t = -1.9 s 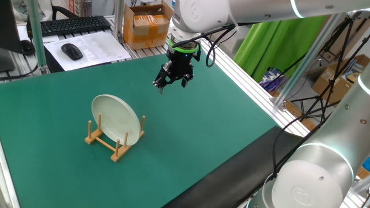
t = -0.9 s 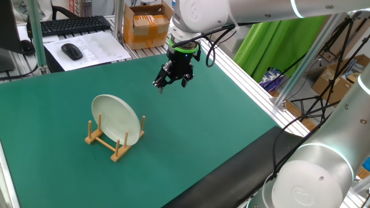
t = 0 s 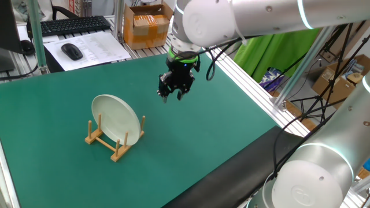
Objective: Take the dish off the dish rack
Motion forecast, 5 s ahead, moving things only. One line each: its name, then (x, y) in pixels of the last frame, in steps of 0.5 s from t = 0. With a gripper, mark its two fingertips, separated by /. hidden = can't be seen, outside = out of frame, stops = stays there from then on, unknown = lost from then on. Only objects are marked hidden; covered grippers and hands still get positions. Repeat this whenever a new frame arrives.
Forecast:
gripper: (164, 102)/(178, 100) (162, 98)/(163, 98) (158, 99)/(158, 99) (157, 100)/(157, 100) (157, 100)/(157, 100) (157, 100)/(157, 100) (152, 100)/(152, 100) (141, 101)/(141, 101) (135, 100)/(137, 99) (124, 106)/(135, 102) (112, 111)/(138, 103)

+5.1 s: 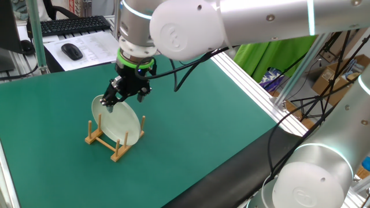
pale green dish: (116, 120) (116, 120) (116, 120) (114, 120) (111, 118) (112, 117) (113, 116) (115, 111) (118, 110) stops
wooden dish rack: (115, 136) (115, 136) (115, 136) (114, 136) (108, 135) stops
gripper: (112, 111)/(138, 103) (109, 114)/(137, 105) (110, 117)/(133, 110) (111, 117)/(132, 110) (115, 116)/(127, 112) (120, 108)/(125, 107) (120, 108)/(126, 106) (123, 103)/(128, 101) (128, 95)/(134, 93) (130, 93)/(136, 92) (131, 93)/(134, 93)

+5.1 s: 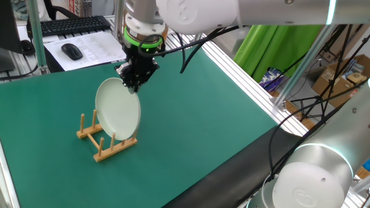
pale green dish: (118, 109) (112, 113) (98, 128) stops
gripper: (132, 93)/(134, 92) (136, 90)/(137, 89) (135, 91)/(135, 91) (129, 97)/(135, 95) (118, 107)/(137, 103) (112, 114)/(131, 111) (108, 118)/(128, 116) (108, 118)/(128, 115) (108, 119)/(127, 115) (108, 120)/(127, 114) (91, 121)/(118, 117)

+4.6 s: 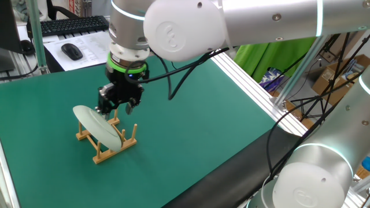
gripper: (108, 120)/(127, 114) (91, 121)/(118, 117) (77, 127)/(107, 125) (72, 134)/(102, 131) (71, 134)/(101, 131) (70, 135)/(100, 131) (70, 136)/(100, 131) (71, 137)/(100, 130) (71, 135)/(99, 128) (70, 135)/(98, 127) (65, 127)/(94, 119)

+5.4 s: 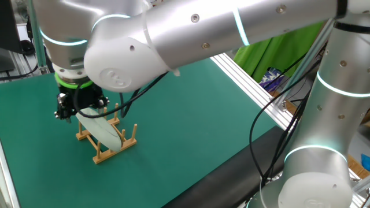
pale green dish: (98, 128) (98, 128) (99, 127) (103, 124) (105, 122) stops
gripper: (71, 122)/(97, 114) (75, 119)/(100, 110) (77, 112)/(102, 103) (85, 107)/(109, 97) (91, 103)/(112, 94) (96, 101)/(111, 94) (101, 100)/(108, 96) (102, 98)/(108, 95) (105, 96)/(108, 94) stops

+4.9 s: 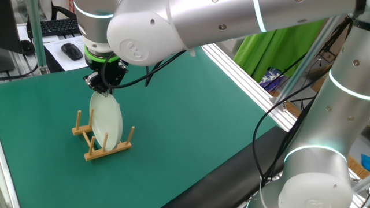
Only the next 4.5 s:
pale green dish: (106, 121) (106, 121) (104, 120) (104, 119) (106, 117) (100, 118) (94, 120) (83, 130) (80, 134) (80, 135)
wooden dish rack: (102, 136) (101, 136) (98, 136) (95, 137) (95, 137) (94, 139) (92, 143) stops
gripper: (107, 95)/(110, 93) (108, 94)/(111, 93) (108, 94)/(111, 93) (111, 92)/(113, 91) (114, 91)/(116, 89) (117, 89)/(119, 87) (121, 87)/(123, 86) (123, 86)/(123, 86) (122, 87)/(122, 87) (115, 93)/(120, 90)

